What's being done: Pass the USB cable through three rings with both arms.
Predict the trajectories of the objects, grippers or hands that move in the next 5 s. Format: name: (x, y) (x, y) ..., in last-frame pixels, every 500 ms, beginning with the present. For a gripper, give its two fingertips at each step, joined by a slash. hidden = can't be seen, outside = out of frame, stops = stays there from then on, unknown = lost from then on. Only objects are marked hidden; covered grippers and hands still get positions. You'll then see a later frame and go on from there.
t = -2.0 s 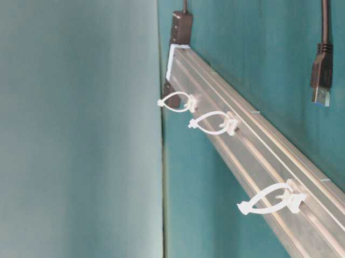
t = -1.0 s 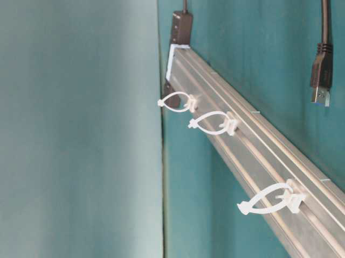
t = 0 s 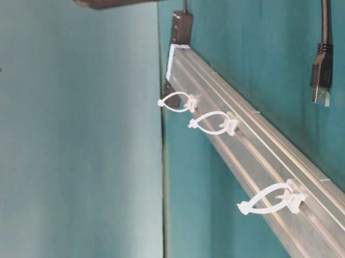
black USB cable: (323, 56) (323, 56) (323, 56) (323, 55) (322, 55) (311, 53) (251, 48) (160, 33) (131, 35) (100, 42) (120, 55)
right gripper: outside (246, 14)/(249, 0) (285, 13)/(315, 0) (303, 10)/(323, 0) (321, 7)/(331, 1) (323, 5)/(325, 1) (251, 6)/(255, 0) (150, 2)/(151, 1) (122, 15)/(124, 9) (97, 34)/(98, 28) (117, 50)/(119, 45)

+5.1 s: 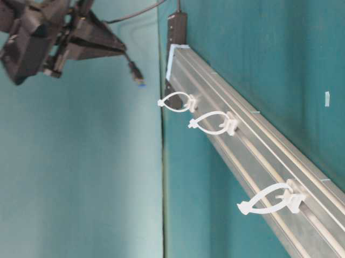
black USB cable: (128, 58) (137, 62) (147, 65) (153, 68) (153, 70) (154, 71) (159, 71) (163, 75) (164, 80) (166, 84) (168, 89)
right gripper: (124, 53)/(126, 49) (133, 57)/(135, 53) (142, 61)/(145, 56) (148, 64)/(151, 59) (149, 65)/(151, 60) (149, 67)/(151, 62) (153, 66)/(156, 61) (158, 69)/(160, 64) (161, 75)/(163, 69) (163, 80)/(165, 75) (165, 86)/(168, 81)

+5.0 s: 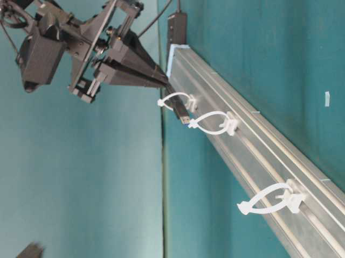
right gripper: (165, 86)/(168, 81) (164, 88)/(168, 82) (165, 89)/(168, 83) (166, 89)/(169, 84) (167, 90)/(170, 84) (168, 90)/(171, 84) (168, 90)/(171, 84) (166, 93)/(173, 83) (150, 106)/(173, 81) (144, 107)/(168, 81) (149, 109)/(173, 81)
left gripper: (35, 244)/(42, 248) (115, 173)/(120, 186) (154, 121)/(156, 143) (167, 108)/(168, 128) (175, 109)/(177, 123) (184, 109)/(185, 118) (188, 109)/(190, 116) (188, 110)/(191, 115) (190, 112)/(192, 117) (185, 117)/(187, 122) (186, 123)/(189, 128)

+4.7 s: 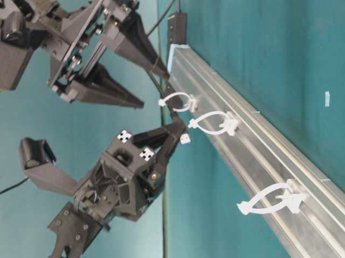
black USB cable: (160, 89) (167, 91) (172, 93) (172, 93) (172, 94) (173, 94) (175, 95) (176, 95) (181, 92) (181, 83) (181, 83)
right gripper: (143, 105)/(169, 78) (154, 111)/(176, 83) (161, 120)/(181, 91) (171, 119)/(189, 94) (179, 116)/(190, 101) (182, 114)/(190, 103) (184, 111)/(190, 103) (186, 109)/(190, 103) (191, 101)/(194, 96) (191, 91)/(195, 86) (192, 92)/(196, 86)
left gripper: (181, 121)/(184, 126) (189, 124)/(192, 130) (193, 126)/(196, 132) (192, 127)/(195, 133) (192, 127)/(195, 133) (179, 135)/(182, 144) (162, 145)/(166, 159) (145, 155)/(149, 173) (106, 217)/(120, 225) (100, 229)/(116, 234) (102, 231)/(117, 236)

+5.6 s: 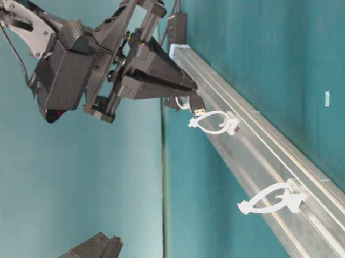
black USB cable: (182, 84) (186, 89) (188, 96) (190, 100) (190, 104) (190, 105) (190, 105) (191, 106) (191, 107) (192, 109) (195, 112)
right gripper: (193, 94)/(197, 88) (197, 98)/(201, 92) (200, 105)/(204, 100) (202, 110)/(207, 104) (203, 117)/(208, 110) (204, 118)/(209, 111) (204, 118)/(209, 111) (203, 119)/(208, 112) (203, 119)/(208, 112) (200, 120)/(208, 111) (186, 127)/(206, 105)
left gripper: (103, 234)/(119, 239) (103, 234)/(119, 239) (103, 234)/(119, 239) (103, 234)/(119, 239) (105, 230)/(121, 236) (131, 203)/(145, 213) (192, 161)/(198, 178) (210, 137)/(213, 153) (218, 129)/(221, 142) (221, 133)/(224, 141) (225, 142)/(228, 150)

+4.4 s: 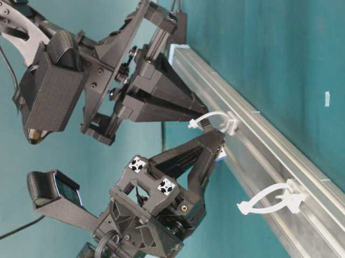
black USB cable: (192, 108) (194, 112) (196, 115) (198, 117) (198, 118) (201, 120) (202, 121) (202, 121) (201, 121) (202, 121) (206, 120)
right gripper: (203, 119)/(209, 112) (189, 126)/(206, 106) (174, 132)/(204, 100) (163, 137)/(201, 99) (184, 146)/(221, 103) (200, 156)/(236, 117) (209, 152)/(235, 126) (217, 145)/(231, 134) (223, 145)/(230, 140) (224, 144)/(231, 139) (228, 143)/(235, 137)
left gripper: (220, 132)/(223, 140) (224, 140)/(228, 148) (228, 149)/(232, 157) (231, 154)/(235, 162) (231, 155)/(235, 163) (236, 159)/(240, 168) (237, 160)/(241, 169) (237, 160)/(241, 169) (233, 160)/(237, 171) (212, 174)/(220, 187) (186, 196)/(205, 210)

